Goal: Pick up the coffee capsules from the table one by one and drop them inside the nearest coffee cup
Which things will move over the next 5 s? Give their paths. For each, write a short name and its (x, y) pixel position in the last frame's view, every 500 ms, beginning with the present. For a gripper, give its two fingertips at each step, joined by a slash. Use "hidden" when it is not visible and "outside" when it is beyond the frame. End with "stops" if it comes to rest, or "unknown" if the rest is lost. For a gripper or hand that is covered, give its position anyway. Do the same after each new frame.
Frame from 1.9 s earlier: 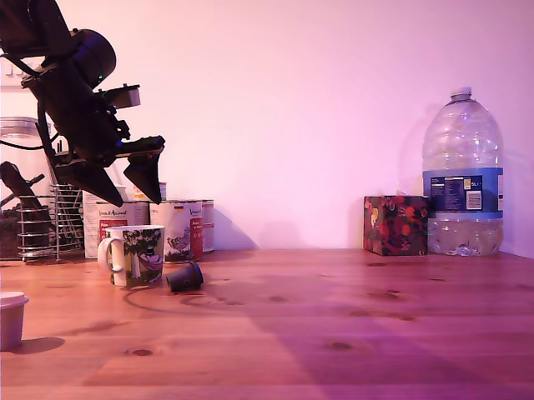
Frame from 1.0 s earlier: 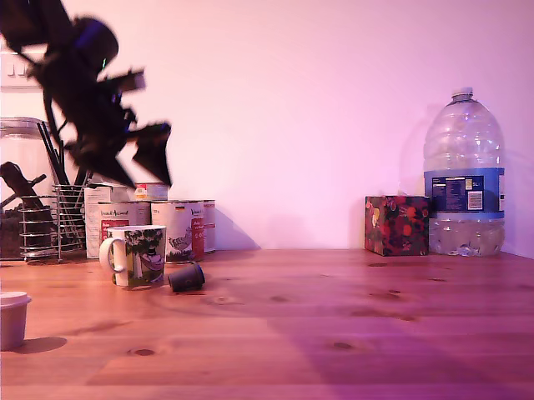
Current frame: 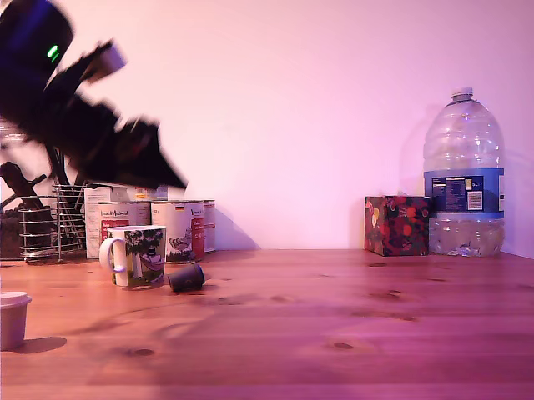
black coffee capsule: (185, 277) (185, 277) (185, 277) (185, 277) (185, 277) (185, 277) (185, 277) (188, 278) (193, 280) (201, 277) (208, 259)
gripper: (155, 191)/(183, 189) (147, 201)/(175, 201) (155, 230)/(183, 237) (156, 225)/(183, 234) (179, 240)/(206, 251) (180, 250)/(208, 258) (180, 271)/(208, 279) (180, 275)/(206, 282) (187, 282)/(211, 288) (195, 290)/(205, 293) (210, 272)/(219, 274)

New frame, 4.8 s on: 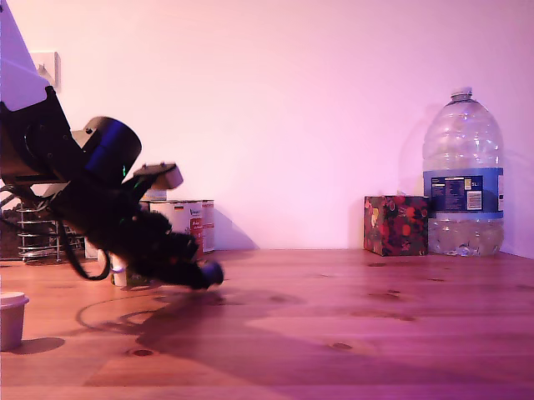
black coffee capsule: (206, 275) (211, 234) (188, 202) (148, 189) (144, 187) (139, 185) (135, 188) (129, 198) (127, 202) hidden hidden
gripper: (198, 286)/(207, 288) (216, 257)/(224, 259) (184, 193)/(193, 194) (125, 186)/(137, 187) (121, 204)/(132, 205) (128, 197)/(140, 198) (118, 197)/(130, 198) (116, 211)/(127, 211) (113, 211)/(131, 211) (116, 206)/(137, 206) (130, 187)/(131, 187)

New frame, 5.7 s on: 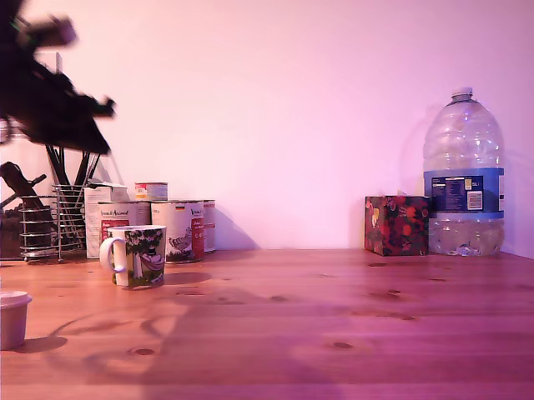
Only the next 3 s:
gripper: (104, 149)/(105, 149) (72, 164)/(72, 164) (34, 174)/(35, 173) outside outside outside outside

